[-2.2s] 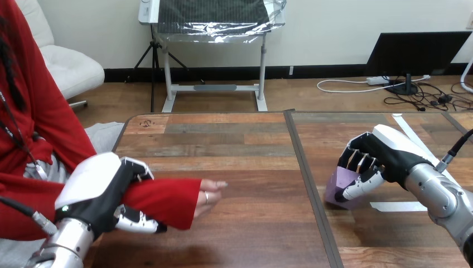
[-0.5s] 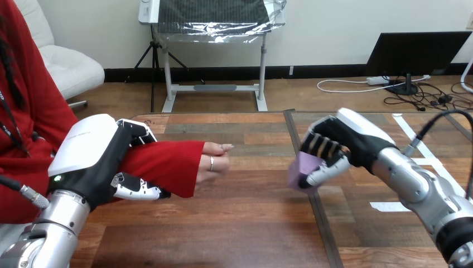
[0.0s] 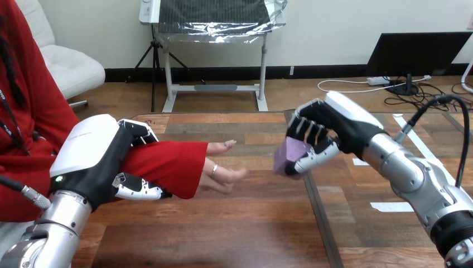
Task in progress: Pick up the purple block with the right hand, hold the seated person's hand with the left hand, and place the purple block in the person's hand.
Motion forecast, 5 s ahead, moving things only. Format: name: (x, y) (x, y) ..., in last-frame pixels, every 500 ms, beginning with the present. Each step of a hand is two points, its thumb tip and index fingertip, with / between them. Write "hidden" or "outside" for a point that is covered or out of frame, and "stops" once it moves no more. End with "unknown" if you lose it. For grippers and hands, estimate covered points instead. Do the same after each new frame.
purple block: (292, 158) (282, 146) (267, 137) (255, 141) (249, 147) (242, 150) (239, 152) stops
left robot hand: (170, 195)/(157, 148) (171, 194)/(158, 147) (175, 193)/(161, 146) (178, 190)/(164, 143) (180, 187)/(166, 141) stops
right robot hand: (287, 171)/(289, 139) (278, 159)/(279, 127) (263, 151)/(262, 117) (253, 156)/(250, 121) (248, 162)/(244, 127) (239, 166)/(235, 129) (235, 169)/(231, 131) (233, 171)/(228, 132) (232, 170)/(228, 132) (231, 169)/(228, 132) (229, 165)/(228, 131)
person's hand: (236, 141)/(248, 172) (236, 137)/(259, 186) (238, 133)/(264, 188) (238, 123)/(266, 190) (239, 118)/(268, 193) (244, 125)/(267, 195) (245, 131)/(266, 197) (244, 137)/(264, 198) stops

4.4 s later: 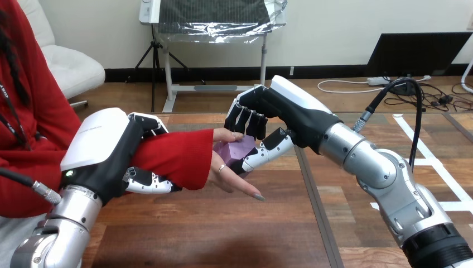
purple block: (236, 154) (237, 154) (237, 155) (238, 155) (239, 157) (240, 159) (238, 162) (237, 161) (235, 154) (232, 154) (216, 182)
left robot hand: (181, 187)/(167, 140) (181, 187)/(167, 140) (181, 186)/(168, 140) (181, 186)/(168, 140) (181, 187)/(168, 141) (180, 189)/(168, 143) (179, 192)/(168, 145) (179, 195)/(168, 145) (188, 196)/(167, 136) (197, 190)/(162, 122) (200, 192)/(154, 123)
right robot hand: (231, 170)/(228, 132) (230, 166)/(228, 131) (228, 162)/(228, 131) (228, 156)/(230, 131) (231, 148)/(233, 132) (234, 141)/(236, 134) (238, 142)/(235, 135) (240, 142)/(234, 135) (245, 139)/(232, 131) (253, 133)/(235, 123) (267, 134)/(244, 120)
person's hand: (243, 136)/(264, 198) (242, 135)/(264, 196) (241, 135)/(265, 194) (240, 134)/(265, 192) (240, 134)/(265, 192) (239, 135)/(265, 193) (239, 138)/(265, 196) (237, 139)/(265, 196) (235, 134)/(265, 187) (230, 136)/(264, 182) (214, 163)/(244, 195)

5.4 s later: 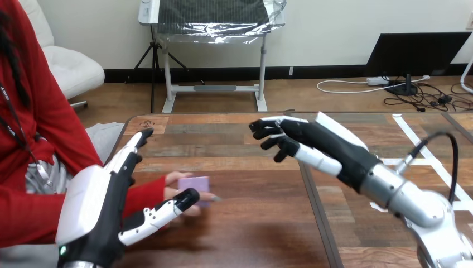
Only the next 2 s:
purple block: (194, 191) (178, 190) stops
left robot hand: (197, 193)/(152, 130) (183, 195)/(150, 147) (168, 195)/(157, 155) (159, 198)/(164, 171) (157, 195)/(168, 176)
right robot hand: (279, 144)/(250, 126) (294, 154)/(257, 128) (303, 175)/(262, 137) (325, 190)/(269, 150) (340, 194)/(273, 155)
person's hand: (192, 175)/(220, 198) (174, 172)/(201, 194) (175, 174)/(202, 201) stops

